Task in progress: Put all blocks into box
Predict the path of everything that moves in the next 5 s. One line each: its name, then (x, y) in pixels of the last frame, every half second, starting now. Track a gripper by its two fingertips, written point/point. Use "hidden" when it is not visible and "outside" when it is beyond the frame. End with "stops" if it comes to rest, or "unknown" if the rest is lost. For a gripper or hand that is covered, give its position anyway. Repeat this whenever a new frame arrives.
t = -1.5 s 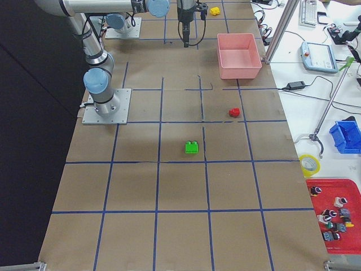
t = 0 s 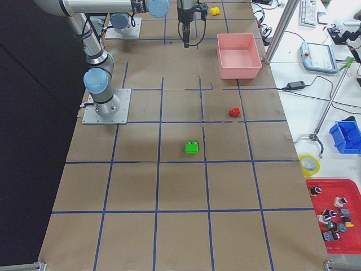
robot's left gripper: outside outside outside outside outside outside/(190, 4) (194, 4)/(191, 9) (193, 5)/(189, 10) (190, 7)/(186, 11) stops
robot's right gripper: (187, 37)/(187, 48) (190, 43)/(189, 54) (192, 65)/(192, 78) (193, 85)/(191, 99) (193, 107)/(190, 121) (196, 128)/(194, 142) (195, 137)/(193, 151) (193, 137)/(194, 151) (192, 139)/(194, 153) stops

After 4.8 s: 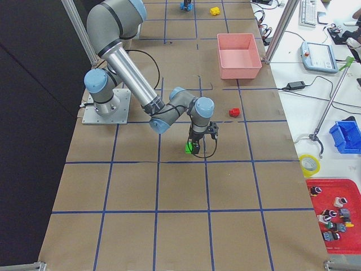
green block: (192, 147) (192, 147) (192, 147) (192, 147) (192, 147) (193, 144) (198, 136) (210, 115) (214, 90) (219, 66) (226, 53)
blue block: (186, 6) hidden hidden hidden hidden hidden (228, 15) (233, 29) (235, 42) (237, 52) (237, 52)
robot's left gripper: (189, 7)/(186, 11) (188, 7)/(186, 10) (192, 0)/(189, 4) outside outside outside/(223, 4) (232, 14)/(235, 18) (237, 29)/(240, 33) (237, 34)/(241, 39) (238, 21)/(244, 27) outside/(239, 2)
robot's right gripper: (191, 139)/(193, 154) (191, 140)/(192, 154) (191, 140)/(192, 154) (191, 143)/(192, 152) (191, 143)/(192, 152) (191, 142)/(192, 152) (198, 132)/(199, 141) (210, 109)/(212, 119) (215, 84)/(217, 94) (216, 60)/(217, 69) (219, 43)/(218, 52)

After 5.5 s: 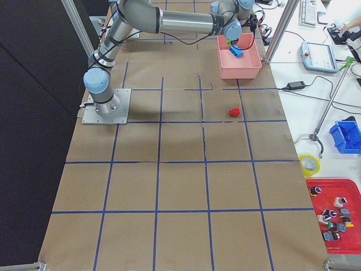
green block: (232, 40) (230, 51) (227, 62) (227, 62) (227, 62) (227, 62) (227, 62) (227, 62) (227, 62) (227, 62) hidden
robot's left gripper: outside outside outside outside/(223, 2) (213, 7)/(220, 11) (213, 9)/(221, 14) (212, 11)/(219, 15) (213, 11)/(218, 14) (215, 7)/(220, 9) outside (230, 5)/(233, 9)
robot's right gripper: (232, 35)/(232, 44) (237, 33)/(237, 42) (238, 31)/(239, 43) (236, 39)/(239, 51) (232, 58)/(235, 69) (240, 81)/(243, 92) (234, 96)/(236, 107) (233, 104)/(235, 115) (233, 106)/(235, 117) (233, 107)/(235, 117) (235, 109)/(236, 114)

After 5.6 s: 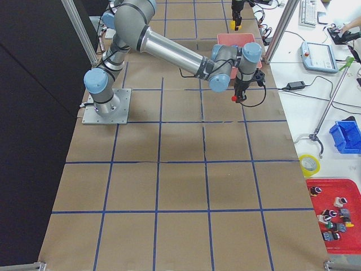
yellow block: (235, 25) hidden hidden hidden (223, 49) stops
red block: (236, 98) (233, 87) (231, 74) (234, 60) (236, 46) (236, 43) (235, 49) (233, 54) stops
robot's left gripper: (235, 25)/(237, 30) (237, 32)/(240, 37) (237, 24)/(241, 33) (234, 10)/(239, 18) outside/(233, 0) outside outside stops
robot's right gripper: (236, 97)/(237, 102) (230, 86)/(232, 91) (230, 73)/(231, 78) (227, 58)/(227, 63) (232, 42)/(232, 47) (240, 36)/(239, 43) (237, 37)/(236, 50) (223, 45)/(225, 56) (204, 39)/(208, 50) (184, 38)/(188, 50) (178, 40)/(182, 51)

